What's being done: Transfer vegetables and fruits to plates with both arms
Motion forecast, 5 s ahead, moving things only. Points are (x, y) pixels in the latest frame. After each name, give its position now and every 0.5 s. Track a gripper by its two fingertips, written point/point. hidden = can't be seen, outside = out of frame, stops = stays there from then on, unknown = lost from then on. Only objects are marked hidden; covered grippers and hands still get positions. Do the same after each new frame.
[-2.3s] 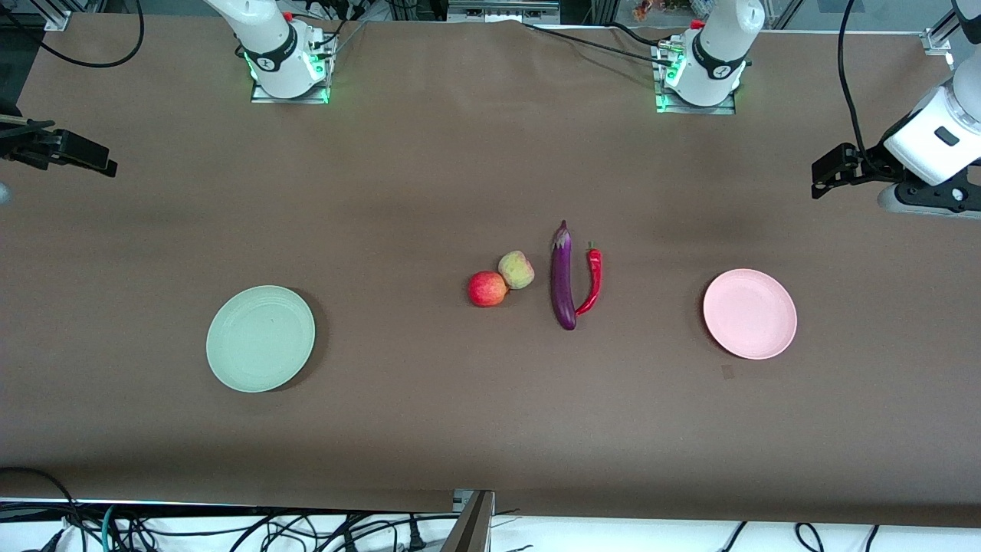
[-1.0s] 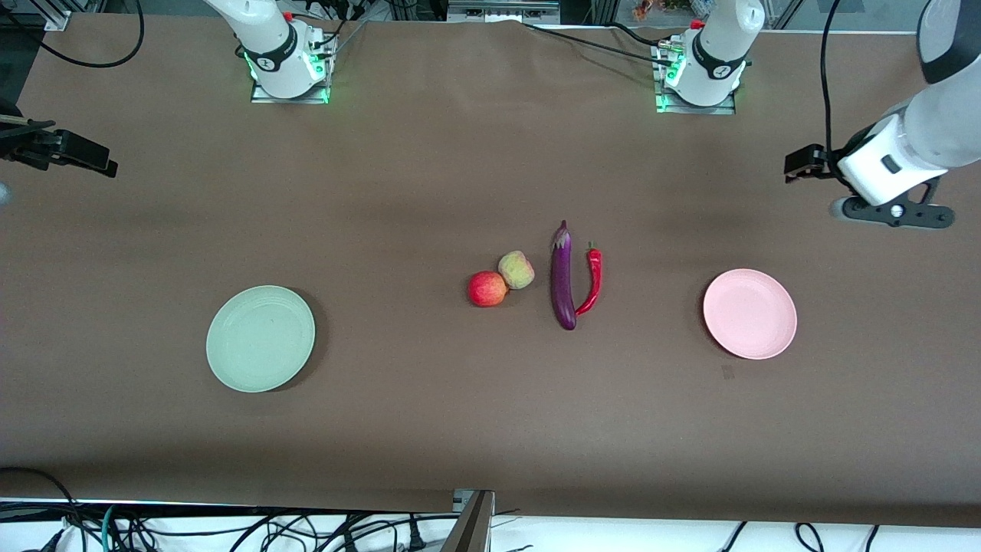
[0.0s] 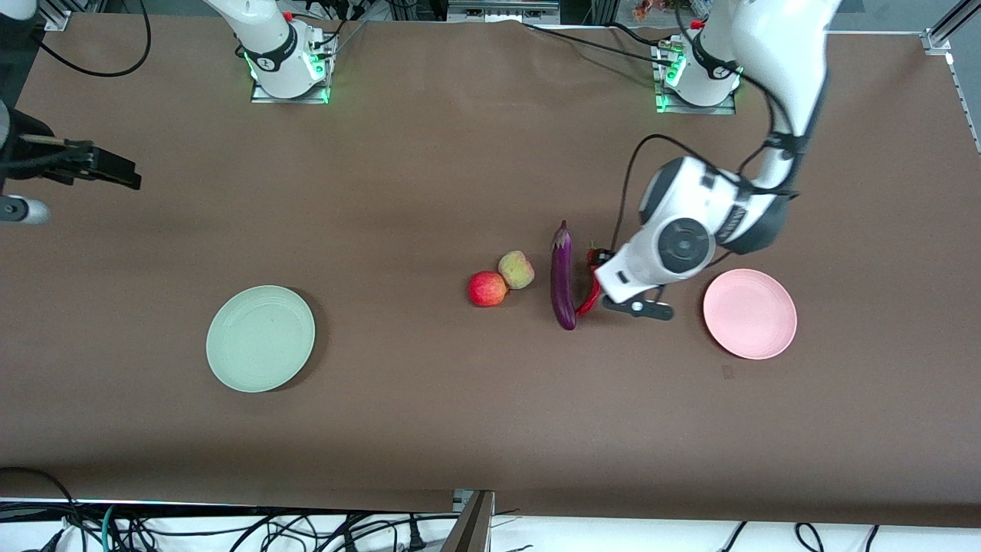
red pomegranate: (487, 288) (487, 288) (487, 288) (487, 288) (487, 288) (484, 288) (484, 287) (448, 292) (368, 303) (289, 314) (258, 316)
red chili pepper: (593, 281) (593, 281) (593, 280) (625, 280) (707, 282) (765, 291) (767, 305) (768, 315) stops
robot's left gripper: (599, 264)/(641, 272) (582, 276)/(621, 283) (590, 278)/(603, 280) (619, 273)/(626, 275) (725, 282)/(732, 285) (769, 289)/(776, 292) (775, 304)/(783, 309) (766, 299)/(796, 318) (724, 279)/(760, 306) (625, 257)/(665, 275) (553, 260)/(594, 270)
robot's right gripper: (77, 181)/(138, 185) (131, 216)/(187, 217) (249, 253)/(299, 260) (370, 280)/(411, 297) (438, 284)/(473, 305) (463, 281)/(496, 301) (468, 276)/(501, 296) (469, 280)/(498, 296) (399, 306)/(432, 320) (269, 312)/(305, 318) (223, 312)/(256, 317)

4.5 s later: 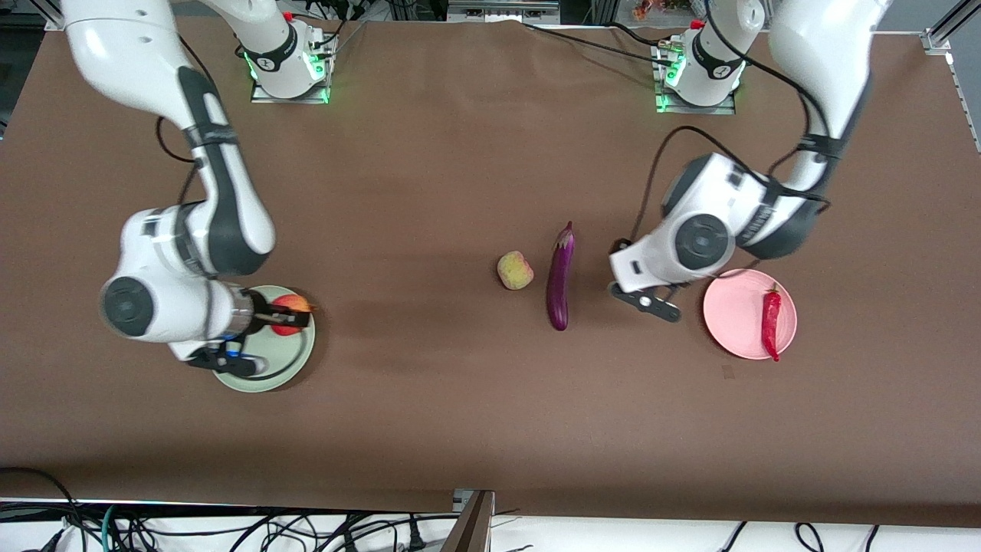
red pomegranate: (288, 314) (257, 316) (235, 318) (239, 320) (236, 319) stops
yellow-pink peach: (515, 270) (515, 270) (515, 270) (513, 267) (502, 267) (491, 268) stops
purple eggplant: (561, 278) (561, 278) (561, 278) (563, 278) (590, 281) (674, 293) (745, 297) (755, 300) (751, 303) stops
robot's left gripper: (624, 257)/(664, 274) (553, 261)/(594, 271) (537, 263)/(576, 269) (549, 268)/(572, 272) (567, 269)/(582, 271) (672, 282)/(688, 287) (746, 287)/(760, 294) (746, 287)/(769, 298) (739, 285)/(779, 305) (787, 292)/(842, 312) (844, 251)/(915, 259)
robot's right gripper: (268, 312)/(304, 318) (223, 312)/(256, 317) (214, 317)/(248, 321) (214, 323)/(253, 326) (270, 314)/(313, 320) (394, 283)/(435, 298) (445, 268)/(484, 286) (478, 264)/(515, 279) (475, 267)/(513, 281) (468, 265)/(507, 277) (469, 260)/(508, 272)

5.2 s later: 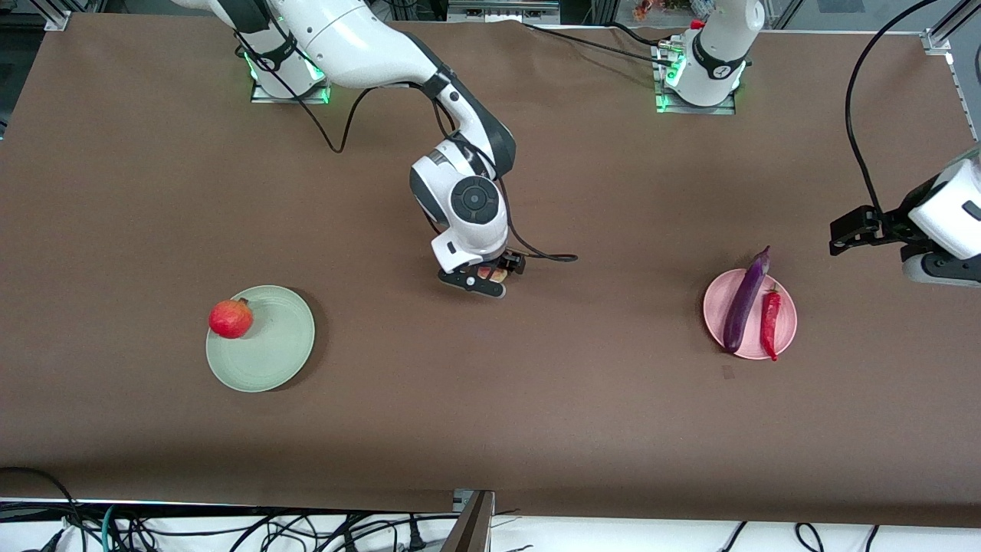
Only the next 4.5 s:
yellow-pink peach: (490, 268) (486, 274) (439, 289) (321, 308) (284, 318) (265, 324) stops
robot's left gripper: (834, 248)/(899, 254) (816, 210)/(880, 214) (811, 204)/(874, 209) stops
robot's right gripper: (469, 260)/(507, 271) (471, 271)/(504, 280) (433, 290)/(466, 298) (269, 320)/(307, 322) (241, 329)/(277, 332) (248, 331)/(283, 334) (231, 323)/(276, 326) (166, 283)/(220, 285) (84, 204)/(147, 205) (77, 160)/(141, 161)

